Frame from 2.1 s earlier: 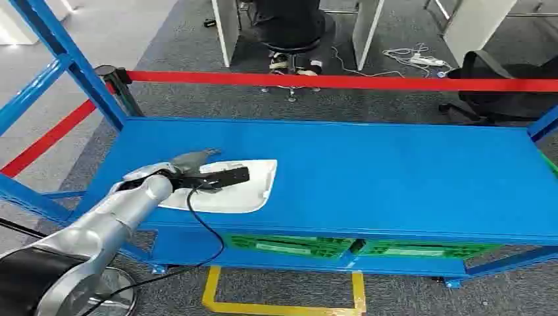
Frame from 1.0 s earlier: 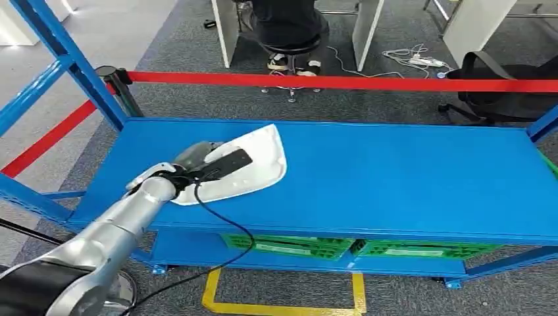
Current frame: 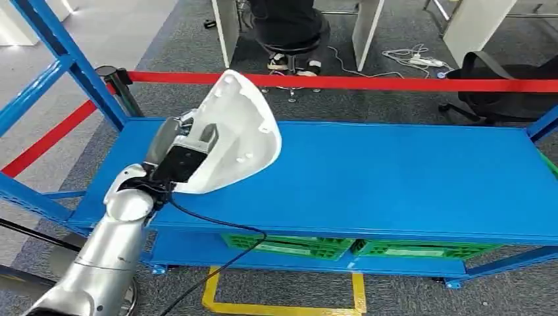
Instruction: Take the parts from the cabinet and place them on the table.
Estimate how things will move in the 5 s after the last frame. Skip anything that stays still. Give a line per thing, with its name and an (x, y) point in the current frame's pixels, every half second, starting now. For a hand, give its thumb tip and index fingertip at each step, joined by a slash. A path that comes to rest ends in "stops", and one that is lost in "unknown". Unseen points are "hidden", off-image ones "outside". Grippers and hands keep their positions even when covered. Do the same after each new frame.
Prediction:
white plastic mirror cover: (230, 138) (227, 138) (217, 160) (237, 183) (252, 188) (263, 189) (270, 189) (266, 187) (264, 189) stops
left robot hand: (213, 126)/(199, 113) (203, 124)/(186, 112) (206, 149)/(186, 138) (229, 169)/(208, 157) (241, 173)/(221, 162) (249, 175)/(231, 163) (255, 176)/(238, 164) (251, 175)/(234, 163) stops

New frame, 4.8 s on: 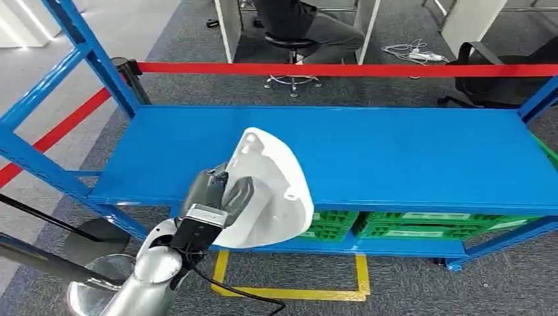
white plastic mirror cover: (264, 192) (266, 192) (268, 195) (272, 199) (276, 204) stops
left robot hand: (249, 178)/(232, 167) (252, 178)/(235, 167) (251, 180)/(235, 168) (255, 184)/(239, 171) (258, 188)/(242, 174) (257, 189)/(242, 175) stops

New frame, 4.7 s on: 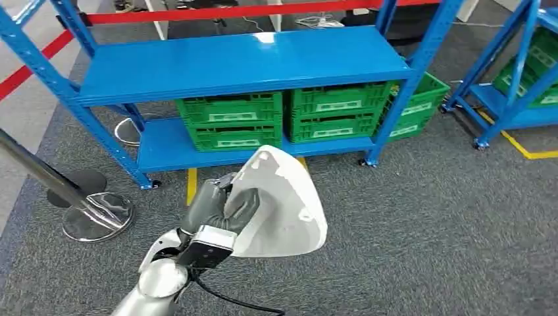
white plastic mirror cover: (276, 206) (276, 207) (275, 209) (258, 209) (242, 210) (233, 207) (228, 203) (218, 197) (201, 190) (188, 188) (182, 187)
left robot hand: (255, 189)/(240, 176) (255, 191)/(239, 178) (254, 192)/(238, 179) (240, 193)/(223, 181) (225, 194)/(207, 184) (217, 191)/(198, 182) (213, 185)/(194, 177) (204, 181)/(183, 174) (192, 177)/(168, 172) (183, 175)/(157, 171) (176, 175)/(151, 170)

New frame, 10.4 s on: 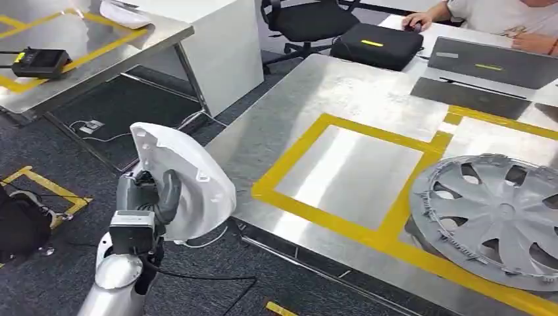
white plastic mirror cover: (180, 182) (181, 180) (182, 181) (172, 179) (169, 179) (160, 178) (164, 178) (162, 178) stops
left robot hand: (171, 171)/(146, 167) (173, 170)/(148, 166) (171, 171)/(147, 167) (162, 168)/(138, 166) (160, 167)/(135, 166) (149, 167)/(125, 167) (153, 167)/(128, 166) (151, 167)/(126, 167) stops

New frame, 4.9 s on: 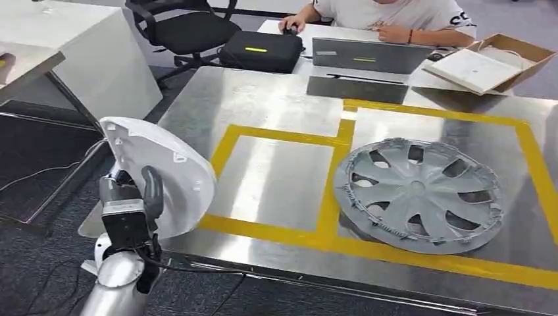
white plastic mirror cover: (159, 178) (155, 178) (153, 177) (136, 177) (116, 180) (110, 180) (100, 170) (98, 158) (99, 149) (100, 143) (116, 146)
left robot hand: (147, 167)/(124, 167) (145, 168)/(120, 168) (143, 167)/(119, 167) (127, 167)/(103, 169) (107, 170)/(83, 173) (101, 171)/(78, 173) (90, 162)/(67, 164) (88, 150)/(65, 152) (89, 141)/(66, 143) (92, 135)/(70, 138) (109, 137)/(87, 139)

